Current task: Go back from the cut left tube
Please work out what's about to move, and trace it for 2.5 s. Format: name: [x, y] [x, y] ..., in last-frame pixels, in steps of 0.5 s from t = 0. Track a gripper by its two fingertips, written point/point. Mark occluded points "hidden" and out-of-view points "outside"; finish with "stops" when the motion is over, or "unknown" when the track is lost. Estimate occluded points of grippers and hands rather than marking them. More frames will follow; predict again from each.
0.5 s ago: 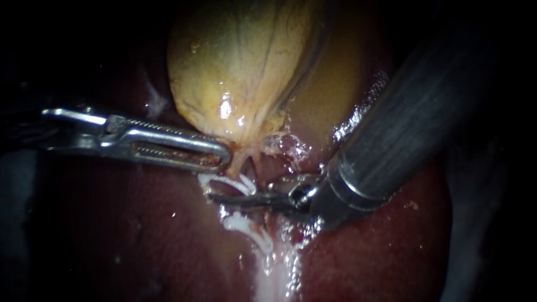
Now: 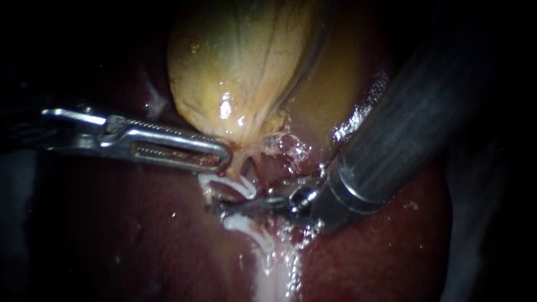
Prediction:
duct stump with white clip: [232, 180] [230, 178] [230, 177] [230, 176] [237, 179] [247, 182]
left gripper: [232, 154]/[229, 164] [229, 153]/[226, 162] [227, 151]/[225, 160] [227, 150]/[225, 159] [240, 151]/[237, 160] [256, 154]/[253, 163]
right gripper: [210, 208]/[212, 206] [227, 234]/[230, 210] [264, 232]/[263, 195] [314, 211]/[307, 167] [334, 202]/[324, 155] [334, 202]/[324, 155]

